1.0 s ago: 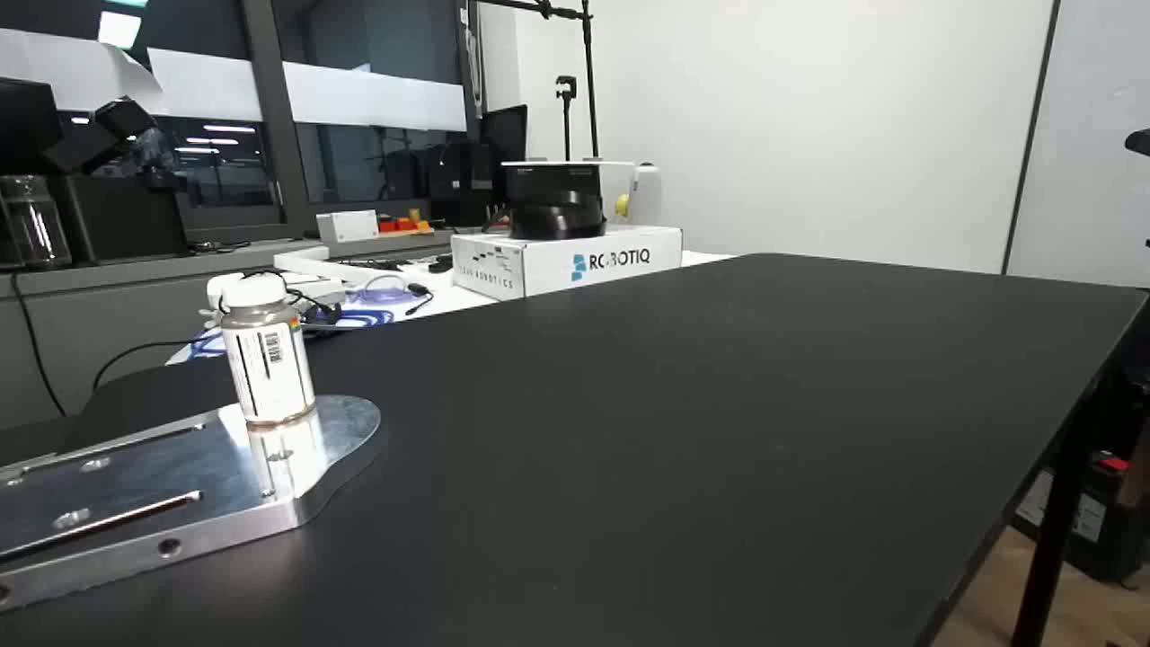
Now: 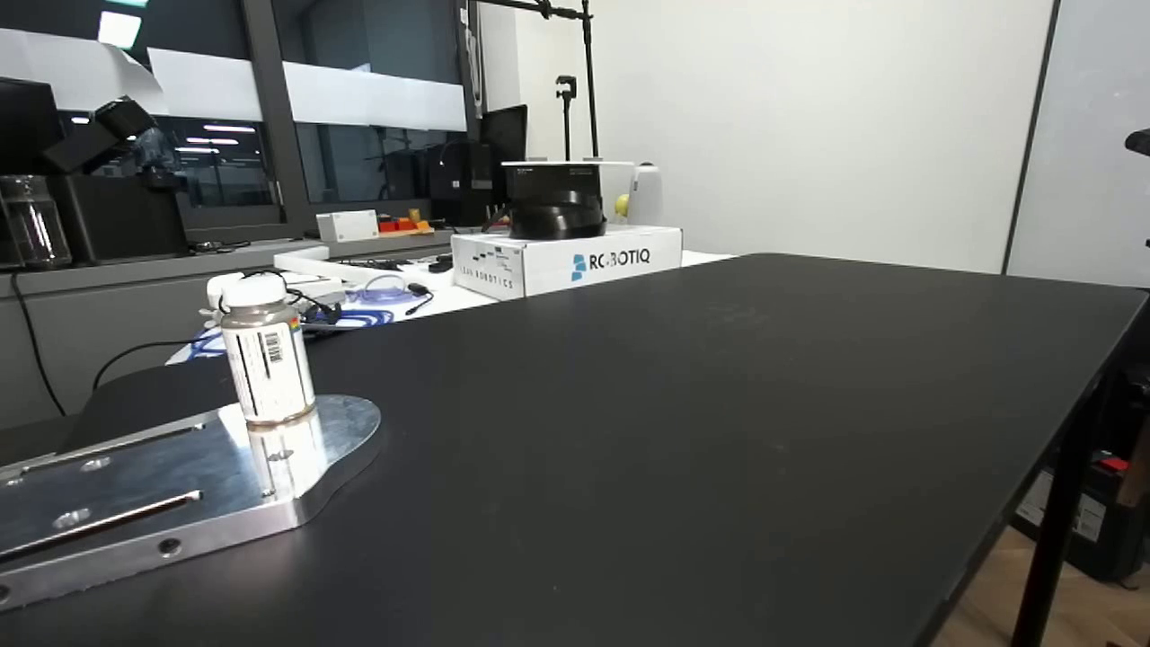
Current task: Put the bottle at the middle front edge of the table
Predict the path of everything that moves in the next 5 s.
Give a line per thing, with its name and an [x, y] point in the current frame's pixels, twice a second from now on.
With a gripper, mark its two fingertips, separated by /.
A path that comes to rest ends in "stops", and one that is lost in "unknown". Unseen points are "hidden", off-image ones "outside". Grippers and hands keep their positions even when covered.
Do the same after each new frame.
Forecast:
gripper: outside [853, 13]/outside [680, 74]/[607, 39] [507, 63]/[396, 22] [483, 74]/[367, 33] [469, 105]/[358, 77] [365, 178]/[238, 161] [264, 236]/[112, 236] [226, 254]/[70, 269] [240, 234]/[97, 250] [293, 255]/[170, 282]

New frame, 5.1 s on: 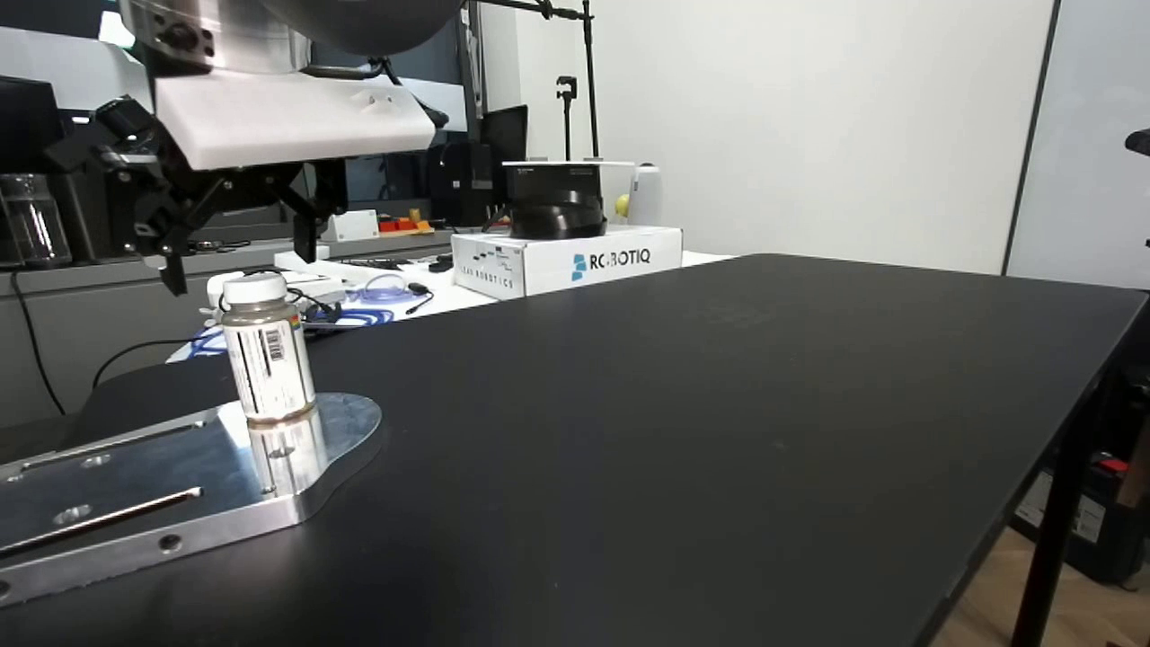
white-capped labeled bottle: [266, 349] [277, 347] [293, 338] [345, 288] [396, 239] [487, 194] [589, 169] [633, 163] [645, 171] [638, 184] [627, 206]
gripper: [297, 258]/[176, 286] [324, 285]/[210, 320] [315, 321]/[244, 343] [308, 298]/[236, 312] [378, 224]/[319, 232] [505, 180]/[465, 185] [605, 148]/[574, 154] [657, 156]/[628, 162] [658, 158]/[629, 165] [656, 169]/[627, 176] [640, 199]/[612, 204]

